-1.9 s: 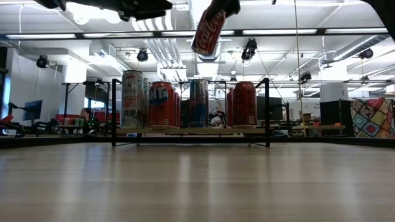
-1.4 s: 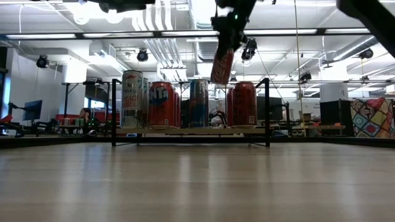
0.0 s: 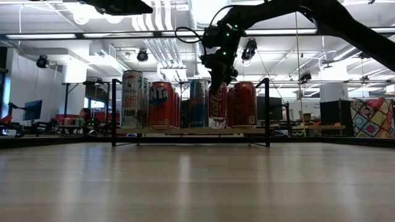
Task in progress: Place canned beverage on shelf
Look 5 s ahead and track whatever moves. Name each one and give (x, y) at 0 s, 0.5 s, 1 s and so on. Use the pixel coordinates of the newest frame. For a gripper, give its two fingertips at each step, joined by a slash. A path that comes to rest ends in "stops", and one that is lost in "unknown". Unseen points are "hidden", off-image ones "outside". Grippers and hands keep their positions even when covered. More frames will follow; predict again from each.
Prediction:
red Coca-Cola can: (217, 101) (215, 101) (215, 102) (217, 105) (217, 109) stops
robot's left gripper: (140, 11)/(150, 11) (140, 12)/(150, 12) (140, 12)/(150, 13) (140, 14)/(150, 14) (140, 14)/(150, 14) (140, 13)/(150, 13) (140, 14)/(150, 12) (140, 17)/(149, 15) (143, 17)/(150, 13) (139, 9)/(145, 11) (138, 16)/(144, 19)
robot's right gripper: (213, 90)/(219, 90) (210, 90)/(216, 91) (209, 89)/(215, 91) (212, 95)/(218, 97) (211, 97)/(218, 99) (210, 97)/(217, 99) (210, 77)/(218, 80) (216, 61)/(221, 65) (209, 69)/(214, 71) (212, 76)/(212, 76) (211, 75)/(211, 75)

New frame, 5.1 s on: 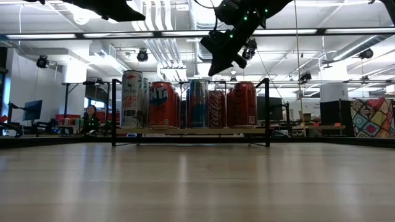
blue and silver Red Bull can: (199, 104) (199, 104) (199, 104) (199, 104) (199, 104) (199, 104) (194, 103) (193, 103) stops
robot's right gripper: (209, 73)/(209, 73) (206, 74)/(206, 74) (207, 81)/(207, 81) (208, 85)/(208, 85) (201, 86)/(201, 86) (205, 78)/(205, 78) (203, 81)/(203, 81) (205, 76)/(205, 76) (208, 85)/(208, 85) (203, 86)/(203, 86) (205, 76)/(205, 76)

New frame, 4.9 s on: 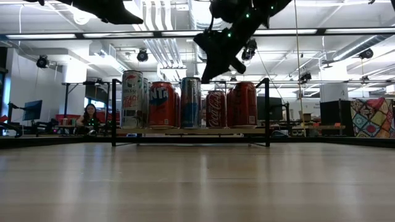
robot's right gripper: (203, 80)/(203, 80) (215, 67)/(215, 67) (214, 73)/(214, 73) (213, 80)/(213, 80) (213, 87)/(213, 87) stops

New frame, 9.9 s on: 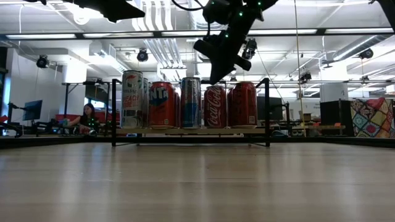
robot's right gripper: (211, 82)/(211, 82) (208, 79)/(208, 79) (211, 82)/(211, 82) (209, 84)/(209, 84) (209, 84)/(209, 84) (213, 81)/(213, 81) (217, 83)/(217, 83) (217, 83)/(217, 83) (215, 75)/(215, 75) (216, 83)/(216, 83) (220, 83)/(220, 83)

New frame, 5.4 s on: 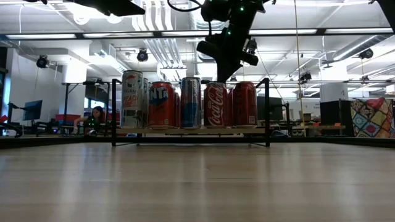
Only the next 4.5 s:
robot's right gripper: (219, 83)/(219, 83) (214, 73)/(214, 73) (214, 67)/(214, 67) (211, 82)/(211, 82) (228, 85)/(228, 85) (215, 81)/(215, 81) (216, 82)/(216, 82) (219, 83)/(219, 83) (218, 82)/(218, 82) (218, 73)/(218, 73)

